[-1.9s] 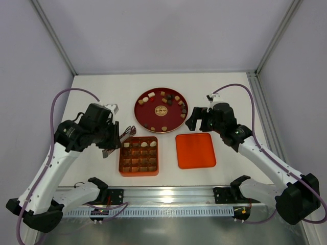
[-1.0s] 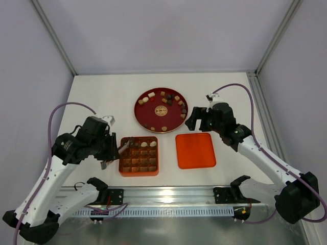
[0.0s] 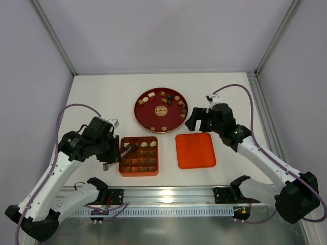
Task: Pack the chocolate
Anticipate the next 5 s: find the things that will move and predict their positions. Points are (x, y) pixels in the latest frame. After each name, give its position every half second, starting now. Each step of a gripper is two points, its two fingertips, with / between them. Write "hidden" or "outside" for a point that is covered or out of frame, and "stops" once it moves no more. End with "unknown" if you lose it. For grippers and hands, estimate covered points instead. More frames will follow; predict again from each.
metal tongs: (120, 156) (121, 156) (121, 155) (122, 154) (122, 141) (113, 109) (105, 100) (101, 108) stops
dark chocolate piece: (135, 146) (135, 148) (136, 151) stops
robot's left gripper: (116, 160)/(121, 160) (116, 160)/(122, 160) (117, 160)/(122, 160) (117, 158)/(123, 158) (117, 149)/(123, 149) (117, 106)/(123, 105) (99, 108)/(106, 105) (98, 116)/(109, 113) (97, 116)/(110, 112) (99, 103)/(113, 98) (127, 114)/(141, 112)
robot's right gripper: (186, 123)/(202, 122) (186, 123)/(202, 122) (186, 123)/(202, 123) (186, 123)/(202, 123) (186, 124)/(202, 123) (184, 120)/(200, 119) (187, 121)/(202, 119) (188, 126)/(204, 124) (189, 129)/(205, 128) (191, 130)/(208, 129) (205, 132)/(221, 135)

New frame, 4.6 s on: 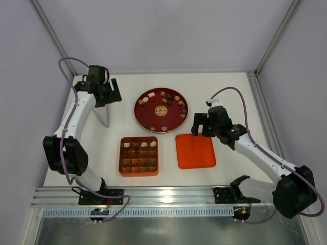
orange square lid: (196, 151) (196, 151) (196, 151) (196, 151) (195, 151) (195, 151) (195, 150) (196, 146) (196, 144) stops
robot's left gripper: (105, 105)/(119, 100) (131, 116)/(144, 114) (138, 122)/(150, 121) (139, 123)/(151, 121) (137, 126)/(149, 124) (139, 133)/(149, 131) (149, 139)/(157, 137) (157, 142)/(165, 140) (167, 144)/(174, 143) (173, 146)/(181, 145) (176, 146)/(183, 145)
robot's right gripper: (193, 130)/(210, 130) (206, 134)/(221, 137) (190, 144)/(203, 145) (184, 143)/(194, 143) (176, 146)/(183, 145) (175, 145)/(180, 144) (176, 145)/(177, 145) (178, 141)/(178, 141) (178, 137)/(178, 137) stops

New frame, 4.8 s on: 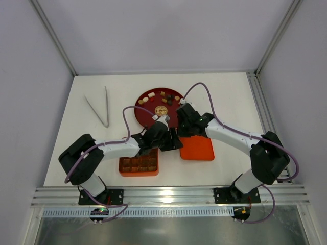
orange square lid: (196, 142) (197, 142) (197, 143) (196, 142) (196, 140) (195, 136) (180, 125) (173, 129) (170, 132) (169, 134) (176, 131)
robot's left gripper: (175, 146)/(183, 145) (179, 145)/(185, 144) (183, 145)/(186, 145) (184, 145)/(185, 145) (183, 142)/(184, 142) (184, 141)/(185, 141) (166, 126)/(166, 126) (157, 132)/(158, 132) (155, 135)/(156, 135) (154, 136)/(155, 135) (147, 124)/(159, 118)
robot's right gripper: (178, 135)/(178, 135) (180, 134)/(180, 134) (179, 135)/(180, 135) (178, 135)/(179, 135) (177, 130)/(190, 130) (179, 122)/(196, 122) (181, 139)/(197, 132) (171, 154)/(183, 138) (165, 152)/(171, 138) (167, 143)/(167, 142) (168, 141)/(169, 140)

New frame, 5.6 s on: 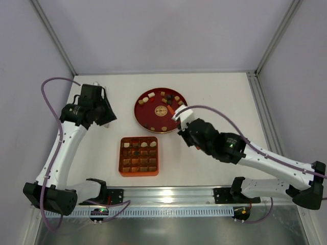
orange compartment box: (138, 156) (138, 156) (144, 156) (154, 156) (156, 157) (156, 157) (156, 157) (157, 157) (160, 158) (163, 158) (165, 158)
orange square lid: (183, 127) (170, 135) (162, 139) (163, 149) (162, 153) (163, 154) (163, 152) (164, 151) (167, 151) (170, 151) (172, 152)
robot's left gripper: (111, 120)/(116, 118) (111, 149)/(112, 149) (121, 154)/(121, 154) (134, 151)/(134, 151) (135, 150)/(135, 149) stops
robot's right gripper: (181, 130)/(182, 129) (174, 133)/(175, 133) (168, 136)/(168, 136) (170, 145)/(171, 145) (170, 150)/(170, 151) (170, 152)/(171, 154) (169, 150)/(172, 153) (169, 149)/(173, 151) (172, 148)/(175, 150) (175, 146)/(179, 149) (178, 147)/(182, 149)

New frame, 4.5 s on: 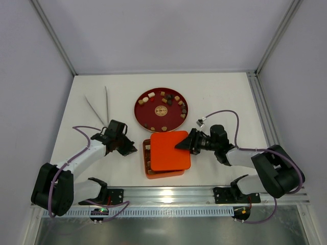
orange compartment box: (163, 158) (165, 158) (168, 158) (168, 158) (170, 158) (171, 159) (171, 159) (172, 159) (174, 158) stops
orange square lid: (170, 151) (173, 152) (175, 152) (177, 152) stops
robot's left gripper: (136, 149)/(136, 149) (136, 150)/(136, 149) (136, 150)/(136, 150) (136, 150)/(137, 150) (137, 150)/(137, 150) (138, 149)/(139, 149) (140, 149)/(141, 148) (148, 150)/(149, 150) (152, 149)/(153, 148) (154, 147)/(155, 146) (154, 147)/(155, 146)
robot's right gripper: (175, 146)/(179, 149) (178, 147)/(182, 149) (181, 146)/(185, 149) (183, 147)/(187, 150) (184, 148)/(189, 150) (187, 147)/(192, 150) (190, 148)/(195, 151) (191, 148)/(197, 150) (191, 147)/(196, 149) (190, 146)/(194, 147) (189, 147)/(194, 148)

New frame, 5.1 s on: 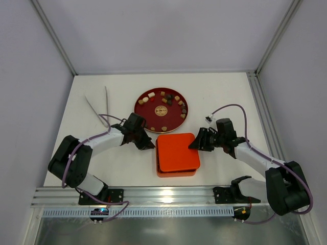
orange square lid: (178, 152) (176, 155) (176, 155) (176, 155) (176, 155) (174, 156) (174, 157) (174, 157) (174, 157) (174, 157) (177, 154)
robot's left gripper: (154, 147)/(155, 146) (154, 146)/(154, 146) (154, 144)/(155, 144) (150, 148)/(150, 148) (150, 159)/(151, 159) (152, 159)/(152, 159) (152, 159)/(153, 159) (147, 154)/(147, 154) (145, 174)/(145, 174) (156, 183)/(156, 183) (162, 175)/(162, 175)
robot's right gripper: (189, 147)/(194, 148) (188, 151)/(194, 151) (188, 151)/(195, 152) (189, 152)/(197, 153) (190, 152)/(196, 153) (189, 156)/(194, 156) (189, 157)/(194, 158) (190, 150)/(198, 151) (183, 131)/(192, 131) (180, 130)/(188, 129) (178, 135)/(186, 133)

